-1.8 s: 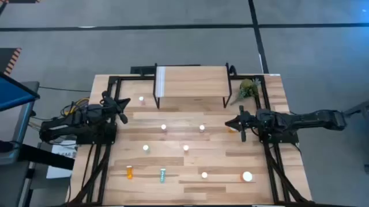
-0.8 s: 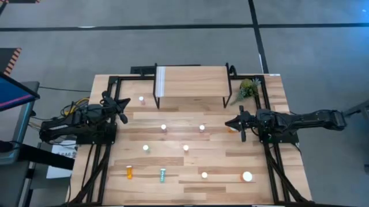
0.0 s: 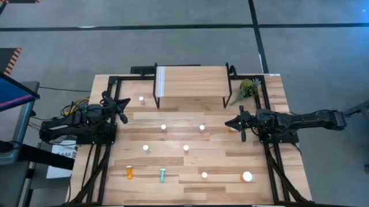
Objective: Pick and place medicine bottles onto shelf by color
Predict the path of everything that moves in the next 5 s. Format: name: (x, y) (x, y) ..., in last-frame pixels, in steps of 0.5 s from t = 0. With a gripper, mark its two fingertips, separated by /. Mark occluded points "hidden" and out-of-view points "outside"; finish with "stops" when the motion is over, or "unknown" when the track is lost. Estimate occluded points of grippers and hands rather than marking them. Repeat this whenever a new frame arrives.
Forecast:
robot's left gripper: (131, 99)/(131, 99) (131, 98)/(131, 98) (127, 91)/(127, 91) (130, 94)/(130, 94) (136, 92)/(137, 92) (134, 92)/(141, 97) (135, 100)/(142, 103) (137, 95)/(143, 99) (139, 95)/(145, 100) stops

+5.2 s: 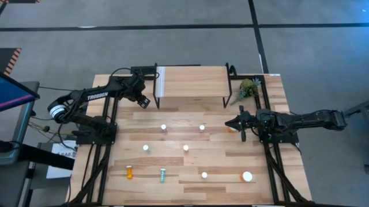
robot's left gripper: (140, 96)/(144, 100) (140, 97)/(143, 99) (139, 96)/(142, 98) (135, 82)/(139, 85) (140, 66)/(143, 70) (153, 58)/(155, 62) (161, 60)/(163, 63) (164, 64)/(166, 67) (164, 67)/(166, 70) stops

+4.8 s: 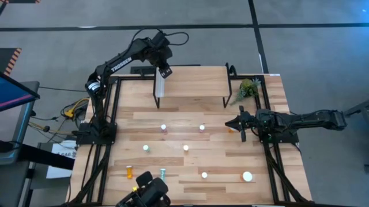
robot's left gripper: (164, 65)/(166, 69) (163, 66)/(166, 71) (161, 63)/(164, 69) (158, 54)/(162, 60) (160, 59)/(163, 66) (150, 81)/(152, 86) (151, 94)/(154, 98) (149, 101)/(151, 106) (155, 117)/(157, 122) (160, 114)/(162, 119) (160, 118)/(162, 123)
robot's right gripper: (225, 125)/(225, 123) (225, 125)/(225, 123) (225, 125)/(225, 123) (225, 125)/(225, 123) (225, 125)/(225, 123) (224, 123)/(224, 121) (226, 115)/(226, 113) (227, 113)/(228, 109) (218, 120)/(218, 113) (207, 129)/(208, 122) (203, 134)/(204, 126)

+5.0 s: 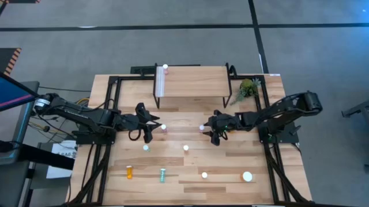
pink medicine bottle: (202, 129) (201, 129) (201, 129) (201, 129) (201, 129) (199, 126) (194, 119) (190, 115) (190, 115) (188, 103) (187, 101)
robot's left gripper: (160, 118)/(162, 123) (160, 117)/(162, 122) (160, 117)/(162, 122) (161, 118)/(162, 123) (161, 118)/(162, 123) (162, 115)/(164, 121) (163, 112)/(166, 121) (178, 111)/(181, 121) (181, 109)/(185, 119) (165, 101)/(170, 110) (167, 96)/(171, 106)
robot's right gripper: (203, 134)/(204, 126) (203, 131)/(205, 123) (200, 132)/(201, 124) (200, 132)/(200, 126) (200, 131)/(201, 127) (199, 129)/(199, 125) (190, 120)/(190, 115) (187, 118)/(187, 113) (187, 118)/(187, 113) (184, 106)/(185, 101) (184, 104)/(184, 99)

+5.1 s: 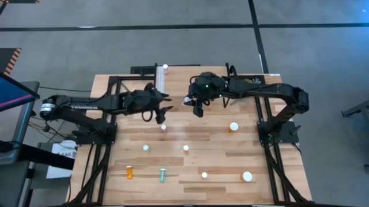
pink medicine bottle: (187, 101) (187, 93) stops
robot's left gripper: (169, 95)/(173, 105) (165, 83)/(170, 93) (178, 85)/(181, 94) (182, 86)/(186, 96) (183, 89)/(186, 95) (184, 90)/(185, 94) stops
robot's right gripper: (184, 104)/(184, 99) (182, 92)/(183, 87) (182, 94)/(183, 89) (182, 94)/(183, 90) stops

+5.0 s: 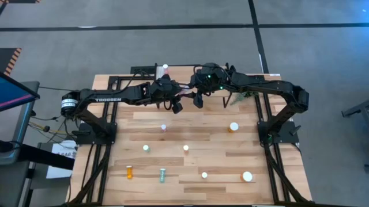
pink medicine bottle: (186, 91) (186, 90) (182, 89) (181, 82) (169, 78) (163, 76) (163, 76) (169, 77) (168, 77) (170, 78) (173, 80)
robot's left gripper: (183, 89)/(184, 92) (183, 89)/(184, 91) (182, 86)/(183, 88) (180, 80)/(182, 83) (167, 75)/(170, 77) (164, 74)/(167, 76) (165, 75)/(168, 76) (167, 76)/(170, 76) (166, 76)/(170, 76) (168, 75)/(172, 76) (178, 82)/(181, 84)
robot's right gripper: (183, 97)/(185, 89) (184, 97)/(185, 89) (190, 96)/(192, 88) (194, 100)/(196, 92) (193, 103)/(194, 95) (195, 102)/(196, 94) (194, 101)/(195, 92) (195, 102)/(196, 94) (195, 102)/(196, 94) (194, 90)/(196, 82) (195, 90)/(196, 82)

